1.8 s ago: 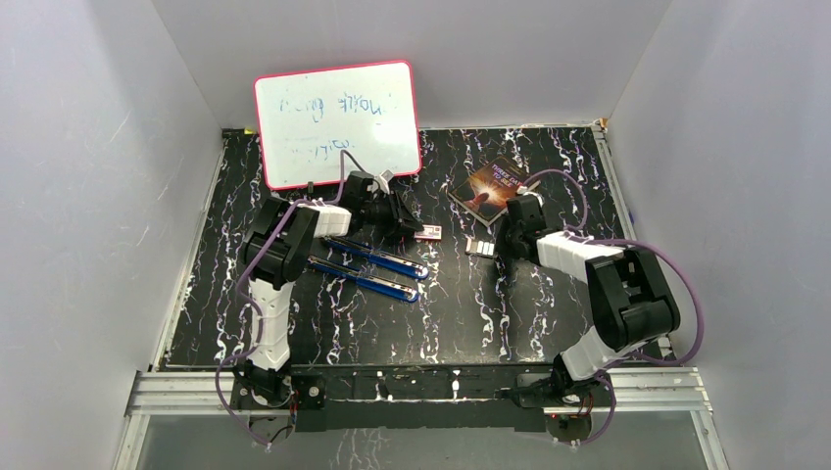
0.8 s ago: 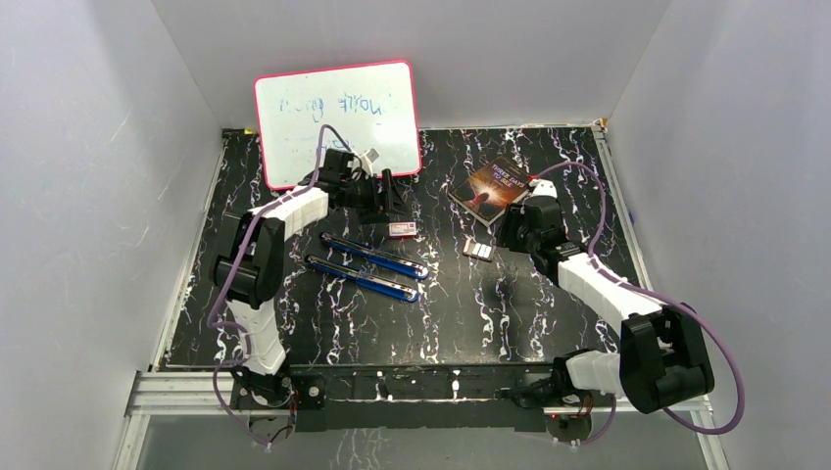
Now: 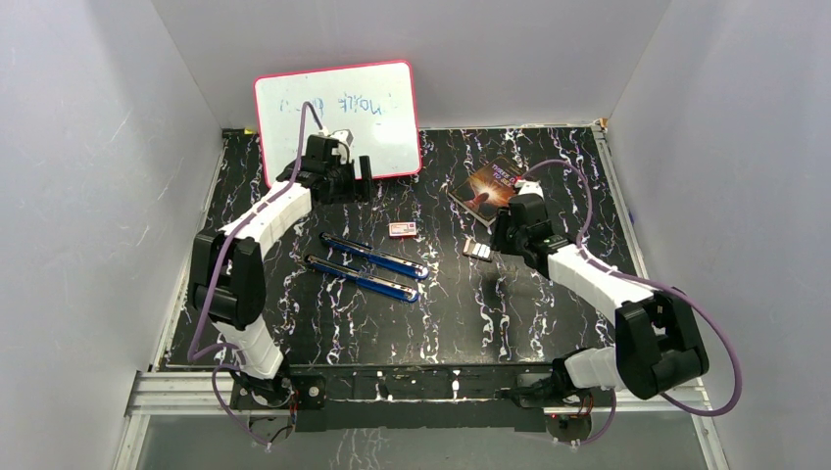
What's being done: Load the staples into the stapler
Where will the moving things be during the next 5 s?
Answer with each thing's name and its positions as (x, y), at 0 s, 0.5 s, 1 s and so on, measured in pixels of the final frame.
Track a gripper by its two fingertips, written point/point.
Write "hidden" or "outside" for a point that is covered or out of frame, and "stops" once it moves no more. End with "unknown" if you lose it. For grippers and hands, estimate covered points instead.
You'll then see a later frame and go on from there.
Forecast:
robot's right gripper: (492, 239)/(505, 241) (482, 261)/(495, 264) (486, 266)/(487, 266) (486, 252)/(488, 252) (482, 232)/(491, 232) (466, 239)/(474, 239) stops

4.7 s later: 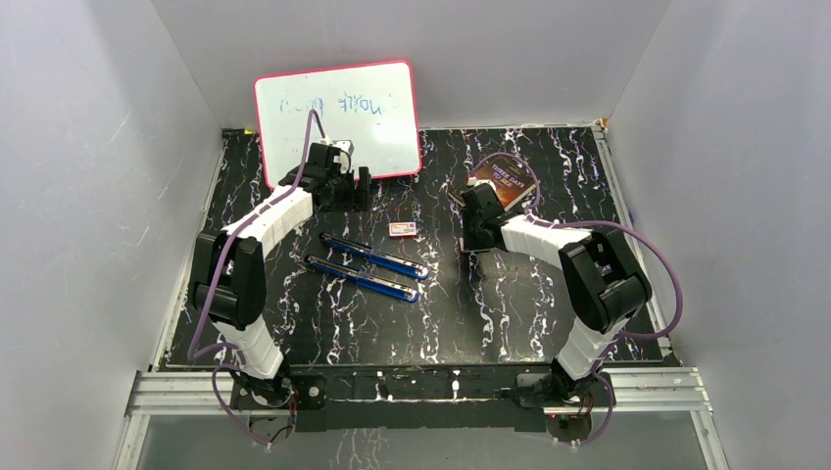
robot's right gripper: (467, 243)/(473, 243) (470, 243)/(476, 243) (467, 242)/(474, 241) (468, 242)/(472, 242) (464, 231)/(468, 230) (446, 275)/(461, 267) (467, 249)/(485, 245) (471, 238)/(479, 237) stops

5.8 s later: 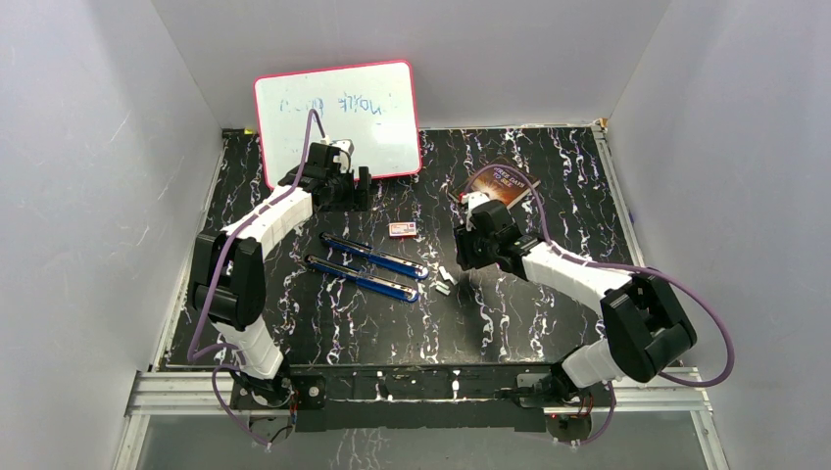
silver staple strip: (445, 274) (445, 274) hidden hidden hidden (445, 274) hidden hidden (449, 244) hidden (439, 278)
silver staple strip: (448, 275) (448, 275) hidden hidden hidden hidden hidden hidden (451, 244) hidden hidden
robot's left gripper: (343, 207)/(370, 206) (343, 207)/(370, 206) (343, 207)/(370, 206) (343, 207)/(370, 206) (343, 207)/(370, 206) (343, 207)/(370, 206) (343, 207)/(370, 206) (343, 201)/(373, 200) (367, 190)/(390, 194) (370, 201)/(393, 202) (370, 208)/(393, 207)
robot's right gripper: (458, 260)/(471, 255) (446, 269)/(461, 262) (445, 278)/(459, 271) (446, 282)/(460, 275) (451, 289)/(464, 281) (453, 284)/(465, 277) (454, 280)/(458, 278) (461, 264)/(464, 263) (457, 245)/(460, 244) (470, 277)/(473, 276) (473, 283)/(476, 282)

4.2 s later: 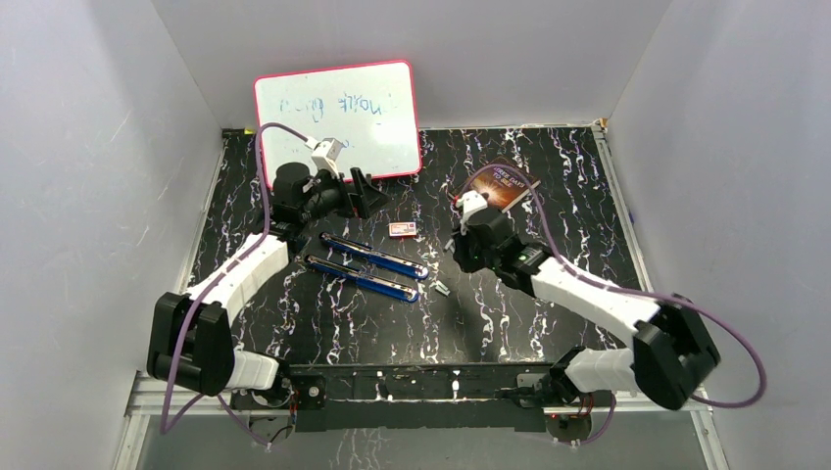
silver staple strip: (449, 244) hidden (439, 278) (439, 278) (439, 278) (439, 278) (439, 278) (439, 278) (439, 278) (439, 278) hidden
silver staple strip: (451, 244) hidden hidden (436, 234) (413, 213) (411, 211) (411, 211) (410, 211) (415, 210) hidden hidden
robot's left gripper: (369, 195)/(392, 198) (370, 204)/(393, 205) (369, 208)/(393, 207) (382, 195)/(394, 208) (404, 199)/(403, 223) (417, 204)/(414, 227) (415, 207)/(415, 218) (415, 210)/(415, 216) (420, 217)/(420, 223) (440, 252)/(441, 257) (436, 306)/(435, 311)
robot's right gripper: (456, 256)/(459, 255) (470, 277)/(473, 275) (473, 280)/(476, 278) (439, 238)/(442, 237) (413, 217)/(415, 214) (411, 220)/(411, 216) (410, 220)/(411, 217) (409, 229)/(414, 209) (461, 189)/(485, 176) (505, 207)/(527, 213) (512, 207)/(532, 214)

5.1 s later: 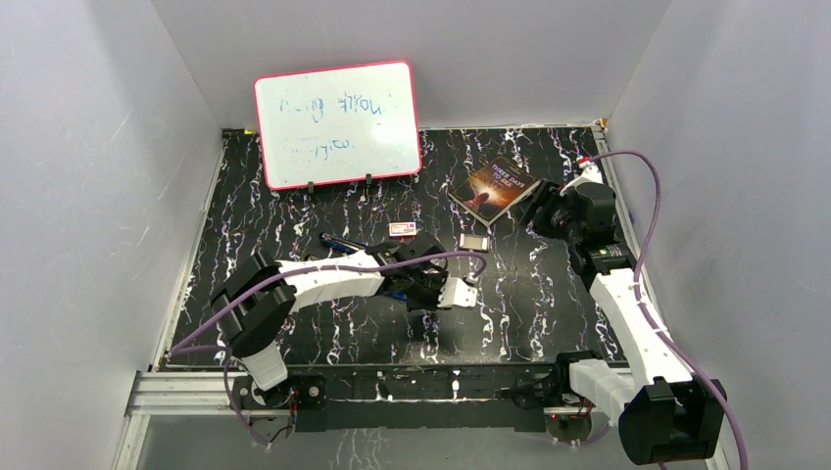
robot's left gripper: (437, 306)/(436, 310) (440, 305)/(439, 309) (441, 303)/(439, 311) (446, 286)/(444, 303) (393, 194)/(419, 217) (375, 196)/(406, 213) (373, 197)/(404, 214) (373, 200)/(403, 217) stops
robot's right gripper: (512, 207)/(532, 214) (510, 208)/(530, 215) (508, 209)/(529, 215) (507, 211)/(527, 216) (471, 235)/(490, 235) (440, 275)/(455, 269) (438, 283)/(451, 278) (437, 286)/(448, 282) stops

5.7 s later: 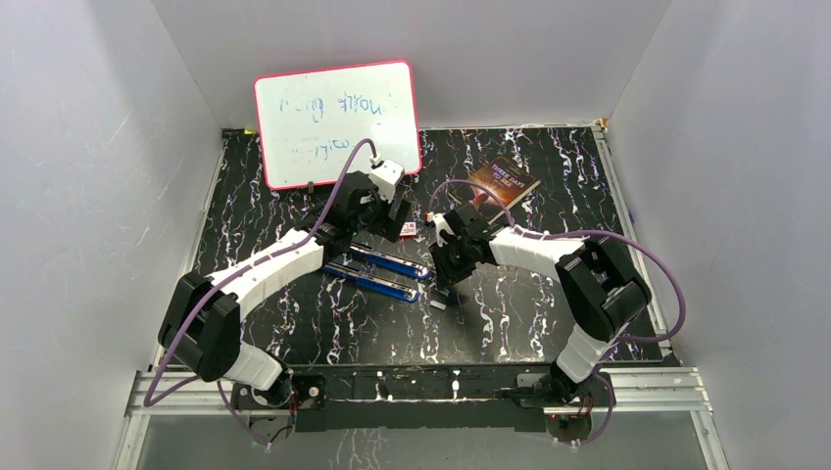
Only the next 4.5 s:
robot's right gripper: (438, 287)/(441, 285) (438, 286)/(440, 285) (446, 282)/(448, 281) (457, 278)/(458, 277) (467, 273)/(469, 272) (478, 271)/(480, 270) (478, 275)/(480, 274) (477, 279)/(479, 278) stops

